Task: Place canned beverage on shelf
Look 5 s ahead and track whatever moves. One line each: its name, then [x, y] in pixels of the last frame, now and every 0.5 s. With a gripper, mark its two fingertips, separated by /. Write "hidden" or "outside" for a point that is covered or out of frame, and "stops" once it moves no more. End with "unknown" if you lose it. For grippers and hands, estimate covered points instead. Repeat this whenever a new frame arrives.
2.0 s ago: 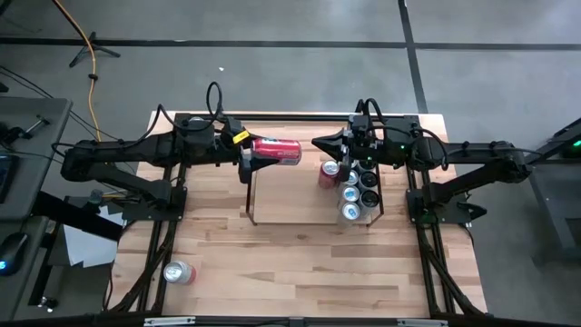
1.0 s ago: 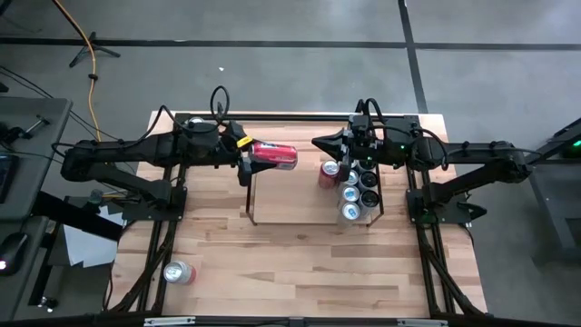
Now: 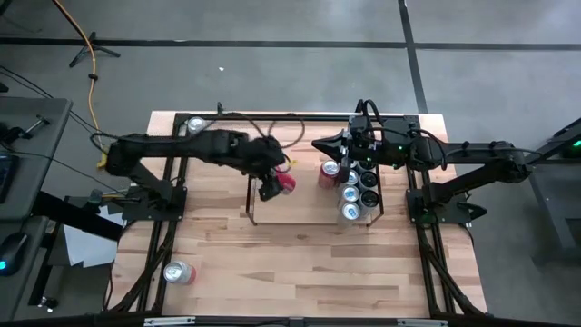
red soda can: [281, 180] [279, 187] [277, 191] [272, 191] stops
robot's left gripper: [275, 168]/[280, 182] [277, 180]/[281, 194] [275, 179]/[280, 195] [268, 178]/[272, 193] [268, 178]/[272, 193] [268, 177]/[272, 194] [268, 181]/[272, 200] [275, 164]/[278, 184] [267, 164]/[270, 180] [254, 180]/[254, 180] [257, 183]/[257, 183]

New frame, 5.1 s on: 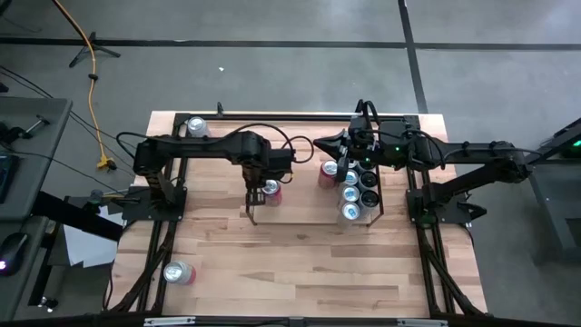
red soda can: [271, 192] [280, 192] [293, 191] [301, 190] [309, 189] [313, 189] [317, 190] [320, 190] [323, 188] [328, 186] [330, 186]
robot's left gripper: [257, 183]/[257, 183] [265, 186]/[265, 186] [280, 185]/[280, 185] [294, 186]/[294, 186] [296, 180]/[296, 180] [306, 184]/[306, 184] [301, 191]/[301, 191] [309, 201]/[309, 201] [313, 189]/[313, 189] [317, 183]/[317, 183] [304, 182]/[304, 182]

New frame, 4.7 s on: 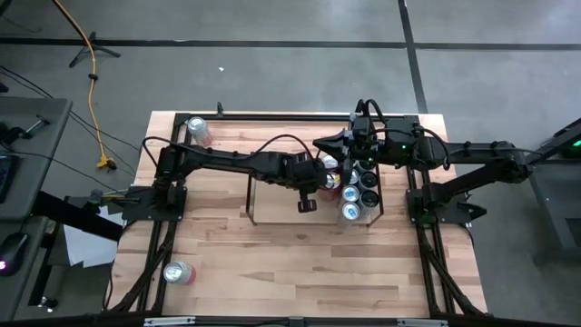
robot's left gripper: [317, 186]/[317, 186] [294, 176]/[294, 176] [256, 155]/[256, 155] [224, 134]/[224, 134] [225, 137]/[225, 137] [226, 138]/[226, 138] [226, 138]/[226, 138] [223, 124]/[227, 136] [213, 115]/[227, 124] [182, 133]/[203, 136] [187, 129]/[206, 126]

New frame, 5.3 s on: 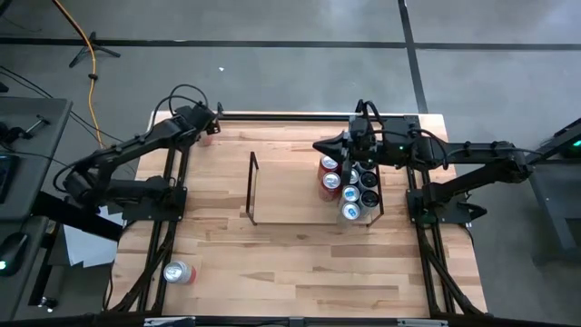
silver and red soda can: [200, 131] [201, 131] [209, 131] [235, 100] [265, 142] [278, 167] [282, 170] [288, 183] [293, 190] stops
robot's left gripper: [187, 129]/[205, 125] [191, 131]/[208, 127] [200, 132]/[210, 130] [224, 97]/[233, 100] [259, 139]/[262, 152] [274, 157]/[276, 171] [274, 155]/[278, 168] [283, 171]/[287, 183] [292, 184]/[295, 195] stops

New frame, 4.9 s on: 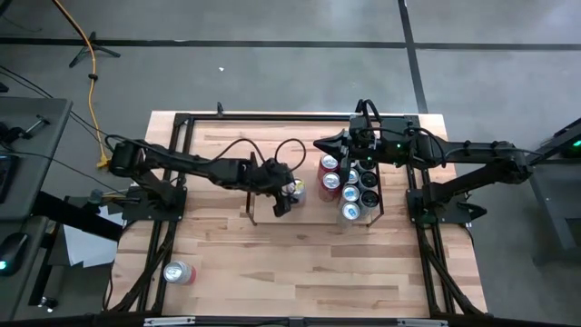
robot's left gripper: [291, 183]/[296, 199] [284, 168]/[289, 187] [273, 179]/[278, 197] [288, 203]/[288, 204] [289, 201]/[289, 201] [288, 201]/[288, 201] [289, 196]/[289, 196] [289, 198]/[289, 198] [289, 198]/[289, 198] [285, 198]/[285, 198] [292, 203]/[292, 203]
robot's right gripper: [315, 143]/[315, 143] [315, 143]/[315, 143] [314, 143]/[314, 143] [312, 144]/[312, 144] [333, 144]/[333, 144] [330, 174]/[330, 174] stops

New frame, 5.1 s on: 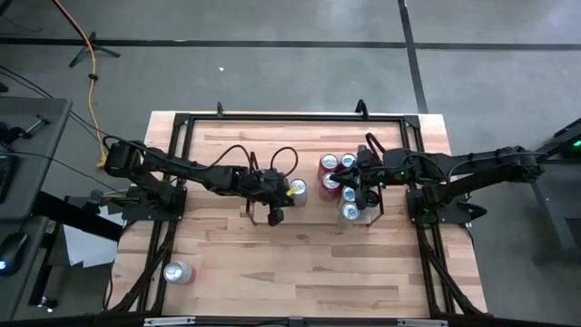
silver and red soda can: [298, 192] [302, 180] [306, 177] [307, 176] stops
robot's left gripper: [293, 202]/[293, 202] [293, 184]/[293, 184] [297, 181]/[297, 181] [301, 190]/[301, 190] [301, 185]/[301, 185] [303, 181]/[303, 181] [303, 183]/[303, 183] [282, 158]/[282, 158] [247, 151]/[247, 151] [254, 154]/[254, 154] [254, 154]/[254, 154]
robot's right gripper: [330, 177]/[330, 177] [330, 176]/[330, 176] [330, 176]/[330, 176] [330, 176]/[330, 176] [330, 176]/[330, 176] [330, 176]/[330, 176] [330, 176]/[330, 176] [328, 164]/[328, 164] [329, 158]/[329, 158] stops

